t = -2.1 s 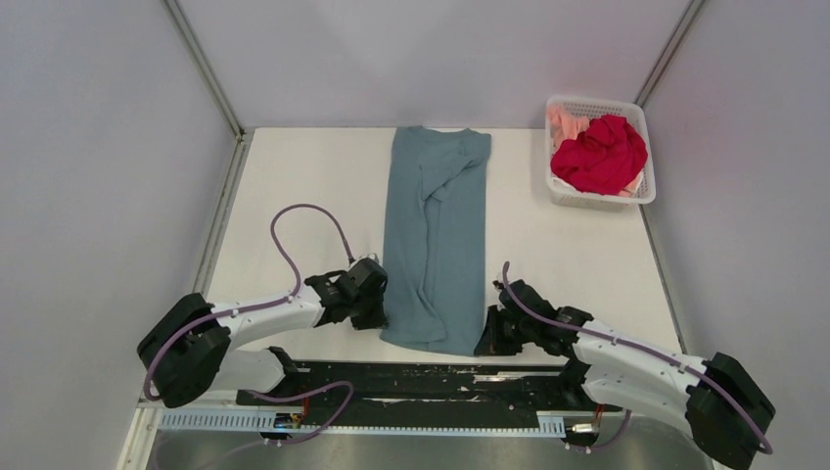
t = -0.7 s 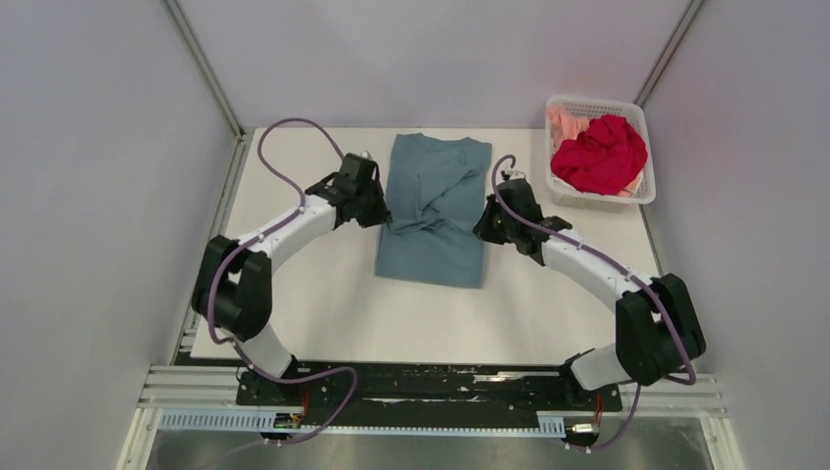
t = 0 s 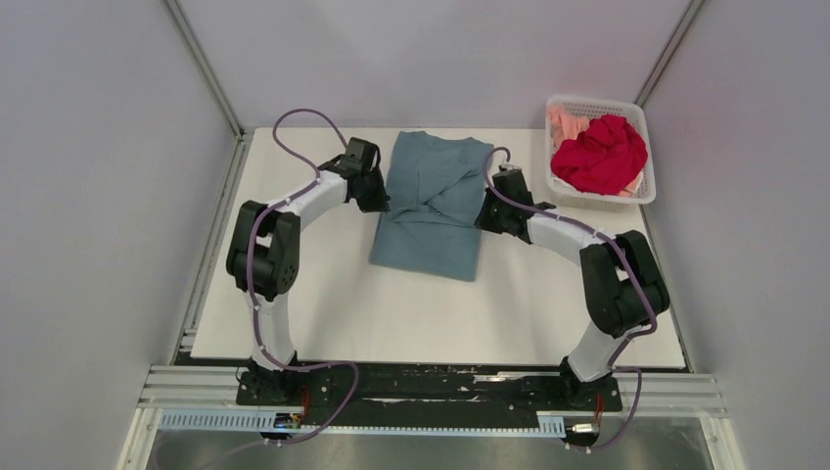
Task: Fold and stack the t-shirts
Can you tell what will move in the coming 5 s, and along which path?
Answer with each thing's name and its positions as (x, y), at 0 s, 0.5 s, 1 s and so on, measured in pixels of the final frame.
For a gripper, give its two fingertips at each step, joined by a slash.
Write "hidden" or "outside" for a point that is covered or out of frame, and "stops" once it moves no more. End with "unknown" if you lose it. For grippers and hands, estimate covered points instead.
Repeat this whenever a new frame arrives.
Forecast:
blue-grey t-shirt: (432, 205) (432, 205) (432, 204) (432, 203) (430, 205) (429, 208) (427, 213) (428, 253) (427, 267) (433, 256) (433, 255)
robot's left gripper: (387, 207)/(387, 207) (359, 202)/(388, 189) (344, 255)/(374, 240) (361, 250)/(382, 239) (379, 249)/(382, 247) (380, 257)/(380, 257) (380, 264)/(380, 264) (370, 301)/(370, 301) (364, 282)/(364, 282) (381, 230)/(381, 230) (389, 215)/(389, 215)
robot's right gripper: (478, 222)/(481, 222) (451, 207)/(482, 212) (407, 221)/(436, 220) (416, 211)/(447, 208) (446, 243)/(479, 242) (456, 271)/(479, 271) (463, 281)/(467, 281) (465, 320)/(466, 320) (470, 310)/(471, 310) (486, 272)/(487, 272) (486, 250)/(486, 251)

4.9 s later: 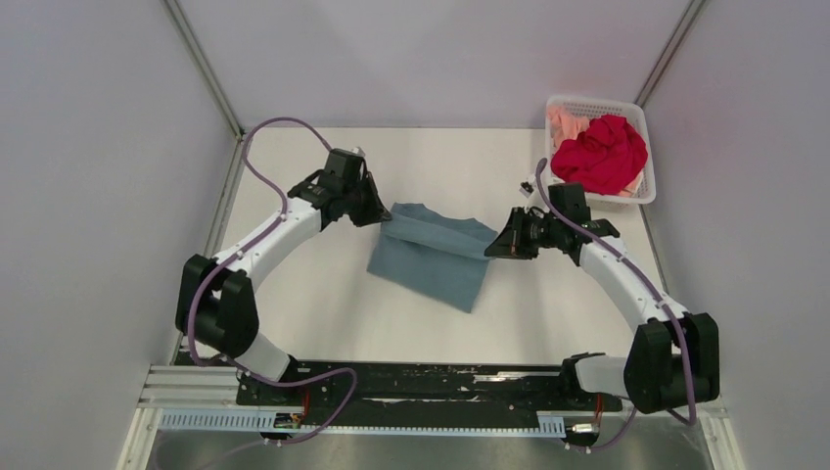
blue-grey t-shirt: (433, 256) (431, 249) (431, 248) (429, 242) (424, 240) (424, 240) (426, 239) (397, 222) (323, 188) (282, 177) (279, 177)
robot's left gripper: (388, 215)/(388, 215) (388, 209)/(397, 205) (374, 197)/(402, 184) (411, 207)/(437, 198) (387, 215)/(414, 203) (359, 221)/(390, 209) (382, 244)/(387, 242) (358, 209)/(358, 209) (283, 184)/(283, 184) (246, 167)/(246, 167) (222, 165)/(255, 167)
robot's right gripper: (487, 252)/(488, 252) (484, 238)/(490, 241) (477, 222)/(504, 230) (460, 234)/(485, 244) (455, 213)/(481, 221) (478, 208)/(509, 214) (486, 231)/(518, 238) (494, 243)/(528, 250) (508, 245)/(543, 252) (516, 241)/(552, 250) (524, 240)/(561, 251)

